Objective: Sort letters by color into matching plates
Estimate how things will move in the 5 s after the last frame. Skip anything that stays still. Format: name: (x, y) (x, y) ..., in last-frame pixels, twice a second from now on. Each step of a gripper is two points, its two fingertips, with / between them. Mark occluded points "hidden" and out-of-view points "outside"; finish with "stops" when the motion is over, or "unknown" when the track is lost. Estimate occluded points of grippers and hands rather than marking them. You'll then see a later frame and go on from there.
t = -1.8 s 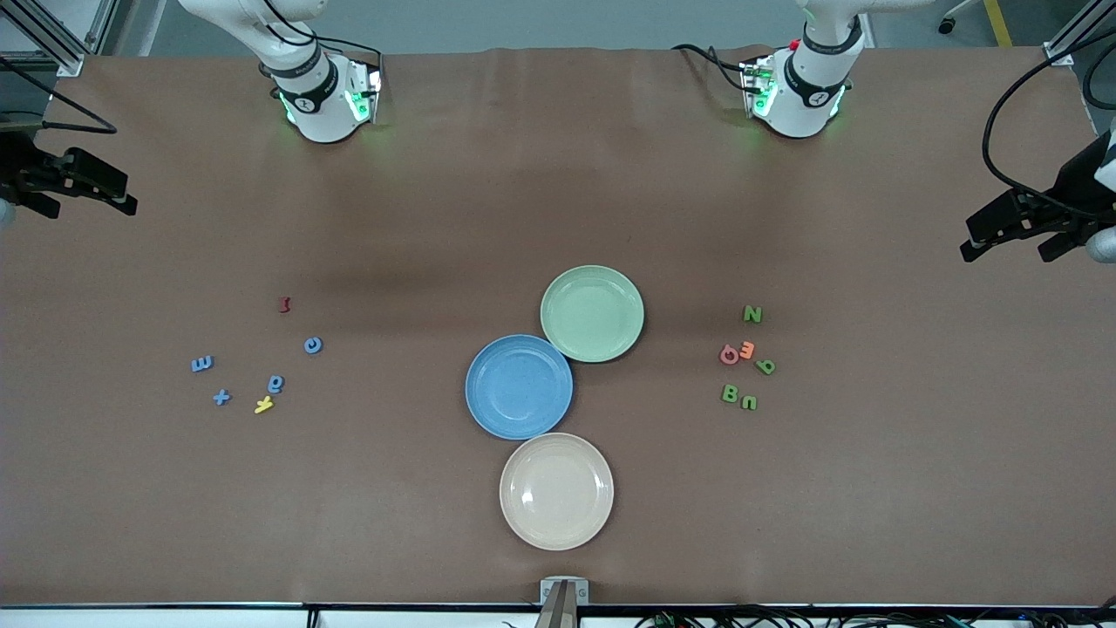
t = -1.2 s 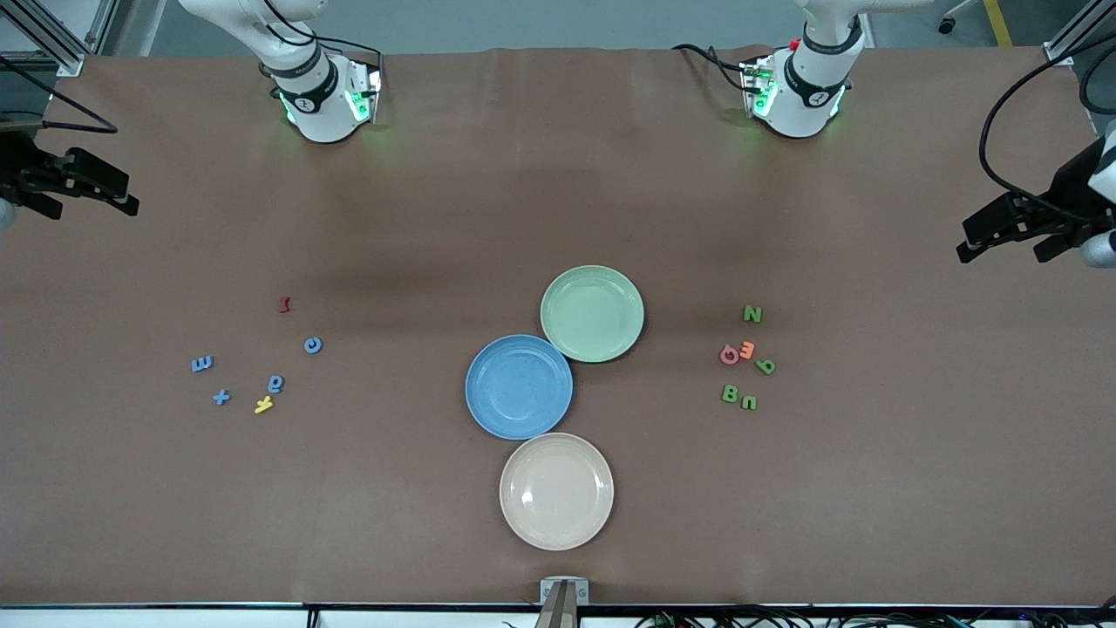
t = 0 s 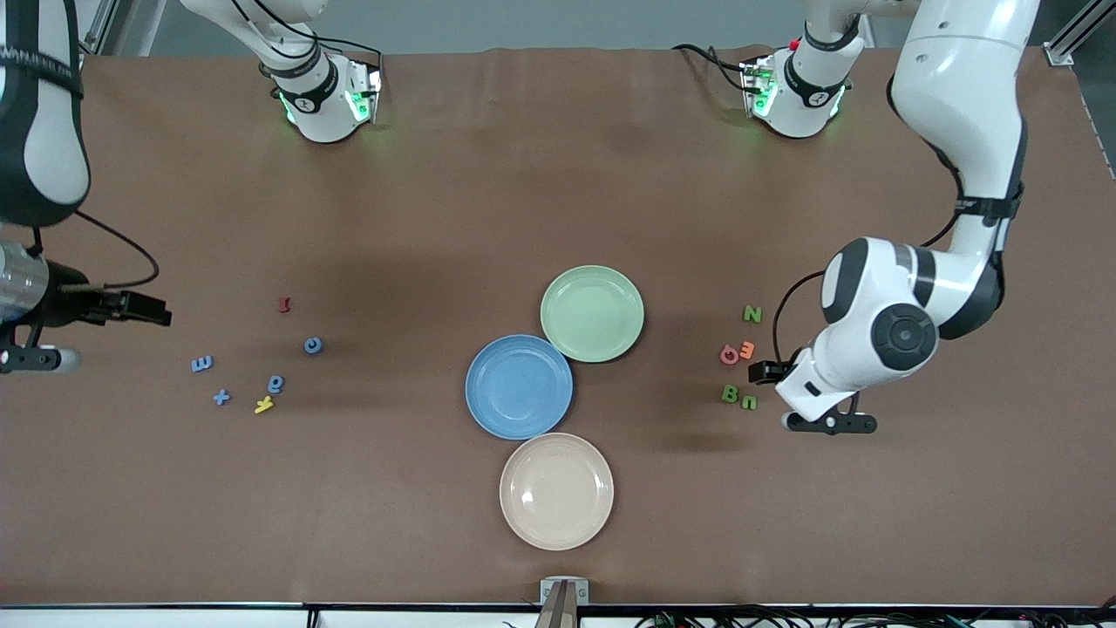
robot's left gripper: (760, 381)/(811, 382) (753, 385)/(789, 386) (746, 393)/(777, 395) (739, 401)/(767, 403) (741, 403)/(768, 404) (742, 404)/(769, 406) (740, 408)/(763, 409) (745, 412)/(758, 412) (750, 396)/(764, 396) (667, 343)/(680, 342) (607, 306)/(621, 304)
robot's right gripper: (109, 320)/(168, 321) (164, 378)/(214, 382) (226, 391)/(269, 399) (250, 389)/(276, 394) (259, 380)/(285, 386) (264, 379)/(284, 384) (267, 380)/(279, 383) (268, 380)/(280, 383) (270, 379)/(282, 382) (296, 391)/(309, 396) (400, 384)/(412, 392)

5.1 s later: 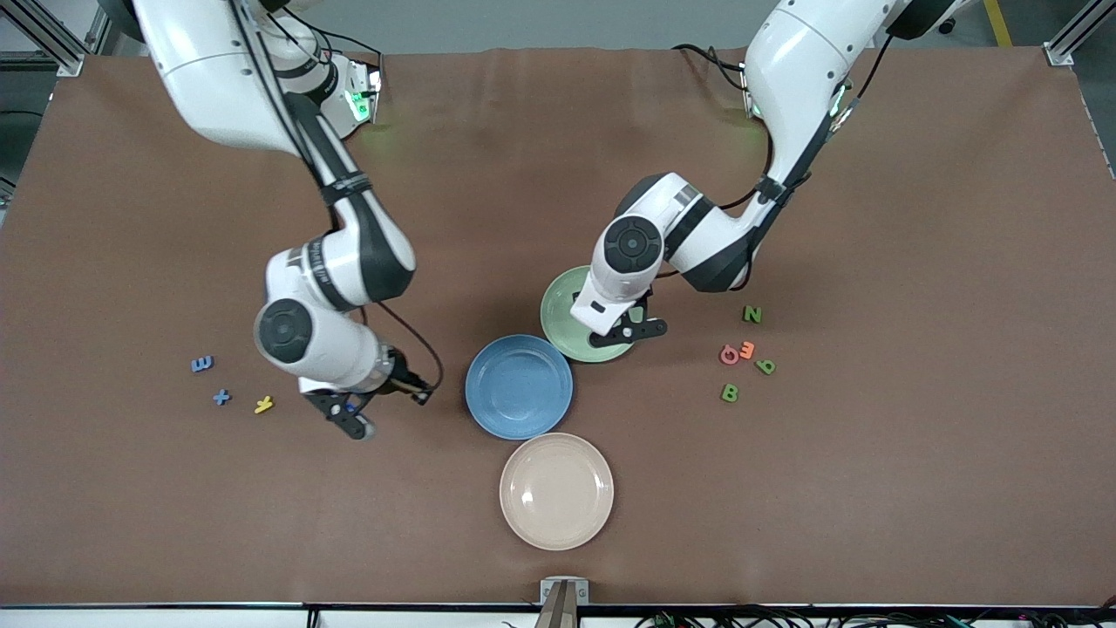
robot's left gripper: (602, 307)/(615, 304) (587, 316)/(599, 312) (584, 311)/(597, 307) (582, 327)/(623, 315) (630, 360)/(675, 351) (685, 383)/(732, 383) (702, 388)/(745, 395) (715, 390)/(748, 397) (718, 391)/(743, 395) stops
robot's right gripper: (414, 380)/(425, 389) (486, 380)/(496, 389) (501, 385)/(511, 394) (500, 386)/(510, 395) (498, 384)/(511, 396) (488, 374)/(519, 403) (462, 384)/(497, 410) (359, 394)/(402, 412) (207, 405)/(256, 408) (177, 402)/(224, 394) (191, 397)/(235, 379)

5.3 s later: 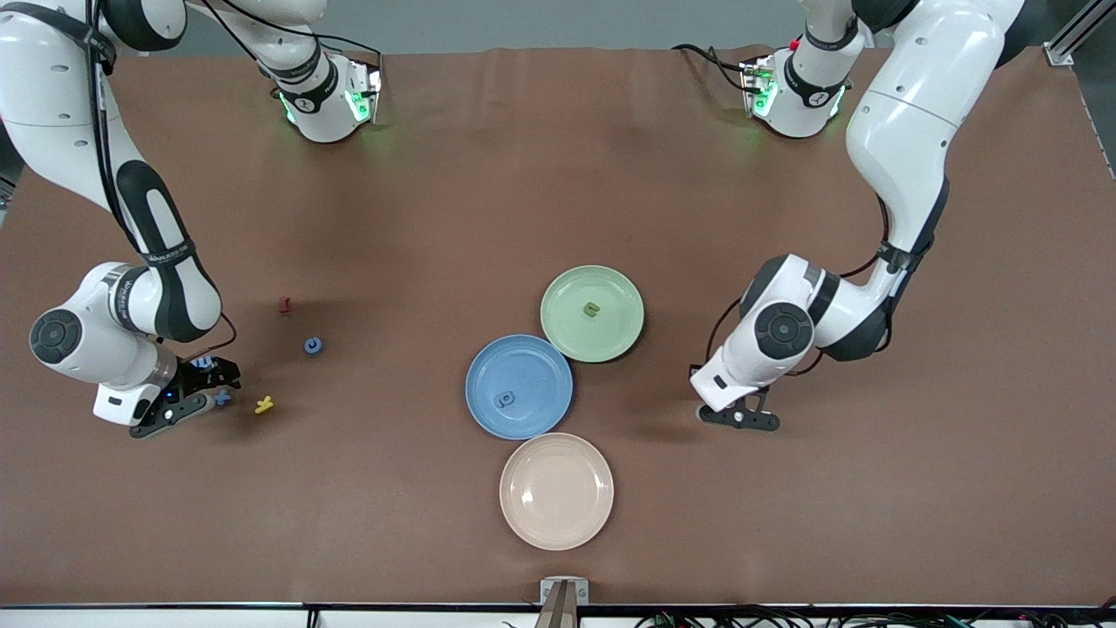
robot's left gripper: (709, 388)/(723, 390) (656, 339)/(671, 340) (612, 308)/(626, 308) (608, 298)/(622, 298) (605, 298)/(626, 298) (608, 310)/(652, 310) (662, 324)/(707, 322) (707, 322)/(752, 321) (732, 320)/(777, 320) stops
robot's right gripper: (192, 406)/(235, 384) (201, 404)/(240, 384) (206, 403)/(235, 388) (208, 403)/(235, 389) (215, 402)/(230, 394) (217, 401)/(229, 394) (252, 392)/(264, 387) (360, 385)/(373, 386) (465, 369)/(477, 374) (532, 374)/(543, 381) (538, 378)/(549, 385)

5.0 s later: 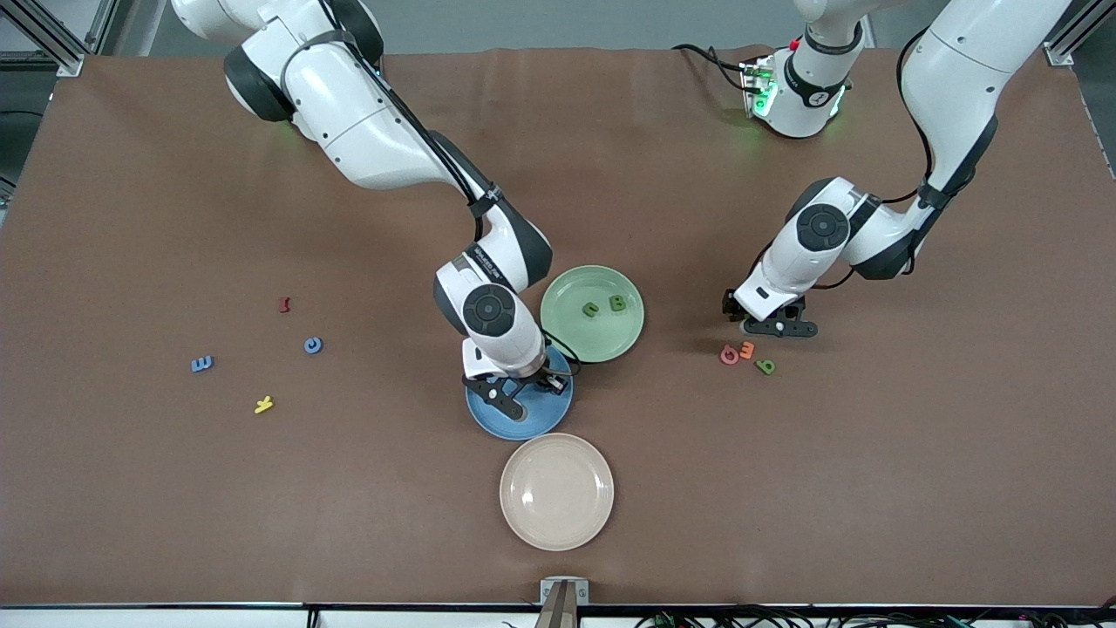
robot's left gripper: (734, 318)/(768, 320) (741, 321)/(757, 322) (741, 321)/(757, 322) (728, 323)/(744, 324) (698, 318)/(714, 318) (638, 304)/(654, 302) (591, 298)/(606, 295) (567, 296)/(582, 293) (559, 295)/(575, 292) (561, 297)/(576, 294) (552, 300)/(584, 293)
robot's right gripper: (538, 378)/(549, 385) (539, 379)/(549, 385) (535, 377)/(556, 390) (511, 371)/(548, 397) (384, 379)/(429, 402) (279, 381)/(328, 396) (191, 385)/(240, 385) (164, 377)/(210, 367) (176, 362)/(220, 351) stops

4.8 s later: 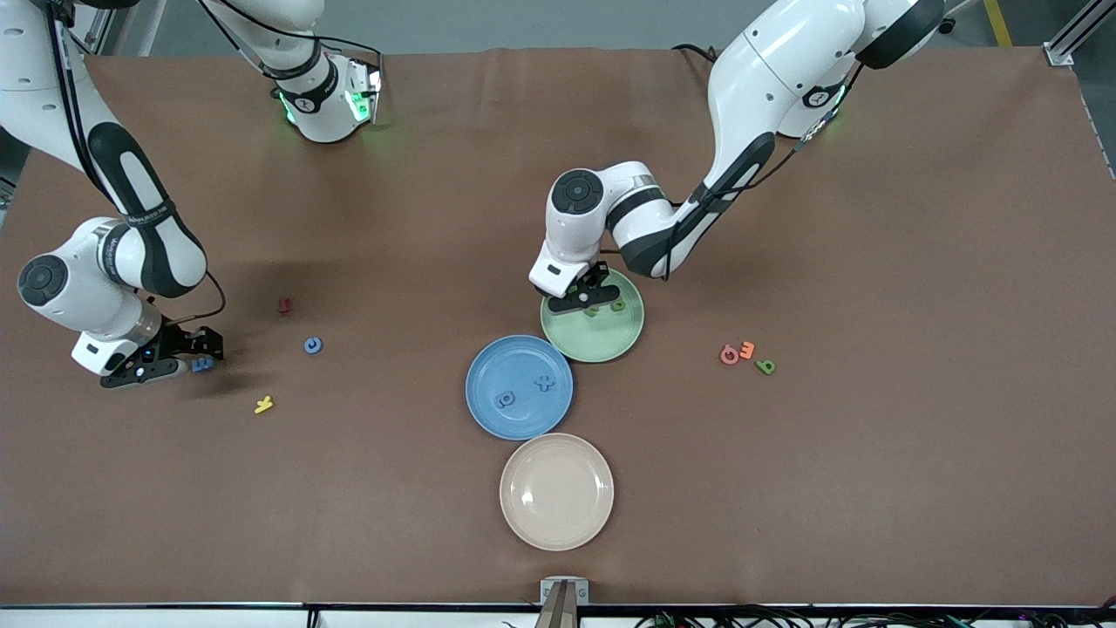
robot's left gripper: (559, 298)/(578, 294) (555, 313)/(590, 305) (618, 351)/(661, 341) (696, 364)/(742, 358) (743, 370)/(787, 367) (754, 367)/(795, 364) (752, 367)/(785, 363) (751, 368)/(783, 366) (757, 370)/(780, 367) stops
robot's right gripper: (180, 364)/(219, 355) (179, 368)/(217, 358) (181, 371)/(218, 361) (182, 370)/(217, 361) (179, 367)/(214, 359) (180, 367)/(214, 359) (186, 366)/(206, 362) (186, 369)/(205, 364) (203, 375)/(223, 371) (327, 375)/(347, 378) (443, 361)/(461, 370)

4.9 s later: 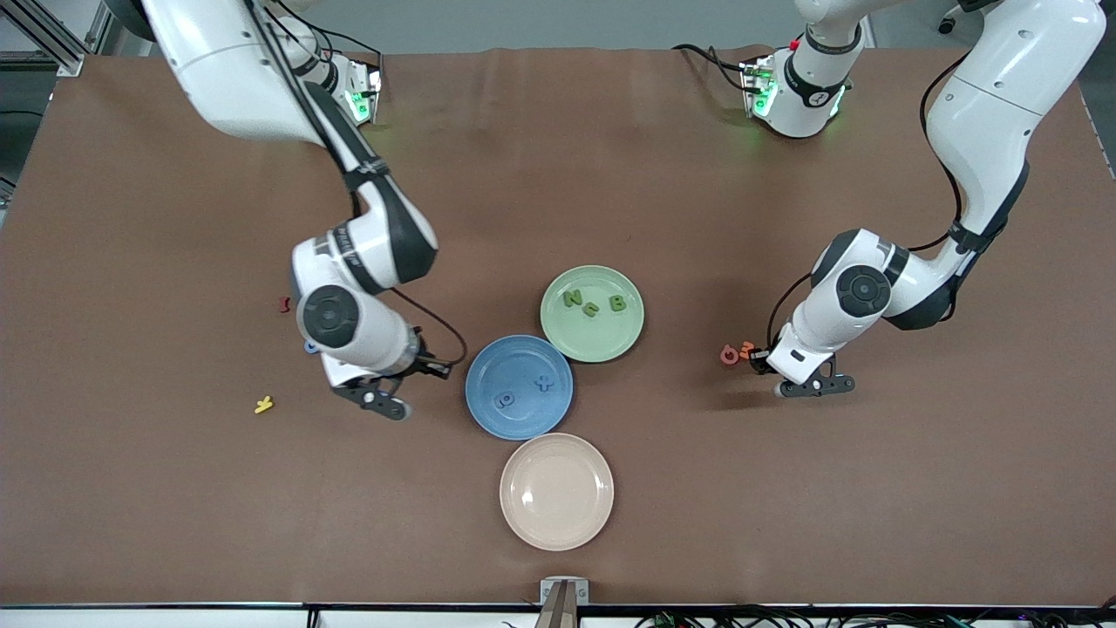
green letter P: (765, 366) hidden hidden hidden hidden hidden hidden hidden hidden (588, 288) (588, 288)
robot's left gripper: (763, 371)/(775, 370) (769, 373)/(782, 371) (726, 358)/(740, 355) (631, 316)/(644, 313) (588, 281)/(601, 278) (584, 279)/(597, 277) (586, 282)/(598, 279) (585, 282)/(599, 280) (579, 291)/(602, 286) (598, 320)/(631, 311) (639, 354)/(682, 341)
robot's right gripper: (421, 361)/(440, 369) (476, 360)/(492, 371) (511, 359)/(526, 370) (502, 356)/(531, 376) (483, 362)/(521, 387) (392, 369)/(437, 388) (288, 364)/(337, 371) (253, 360)/(299, 362) (270, 350)/(313, 352) (287, 348)/(329, 350) (296, 345)/(336, 346)

